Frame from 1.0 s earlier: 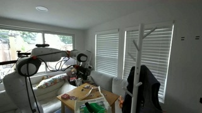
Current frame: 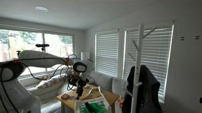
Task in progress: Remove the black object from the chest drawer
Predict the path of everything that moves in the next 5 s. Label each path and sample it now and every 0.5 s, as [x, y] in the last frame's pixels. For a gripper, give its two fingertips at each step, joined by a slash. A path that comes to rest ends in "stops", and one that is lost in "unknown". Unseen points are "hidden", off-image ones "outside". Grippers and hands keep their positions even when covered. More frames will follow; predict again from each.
long black object: [90, 108] [90, 108] [90, 108] [90, 108] [90, 108] [90, 108] [90, 108] [91, 106] [92, 100] [90, 91] [85, 88]
gripper: [77, 100]/[77, 94] [76, 101]/[78, 95] [82, 102]/[86, 97] [82, 102]/[88, 97] [82, 103]/[89, 99] [82, 106]/[88, 102] [83, 107]/[87, 104] [84, 106]/[87, 104] [85, 98]/[88, 96] [83, 90]/[84, 88] [81, 89]/[81, 88]

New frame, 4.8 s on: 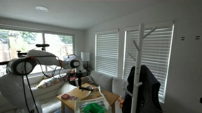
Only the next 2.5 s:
long black object: [86, 89] [83, 88] [80, 86] [80, 87] [81, 88] [81, 89]
gripper: [80, 89]/[81, 88] [80, 89]/[80, 88] [75, 85]/[75, 85] [76, 89]/[75, 89] [77, 90]/[76, 89] [80, 85]/[78, 82]

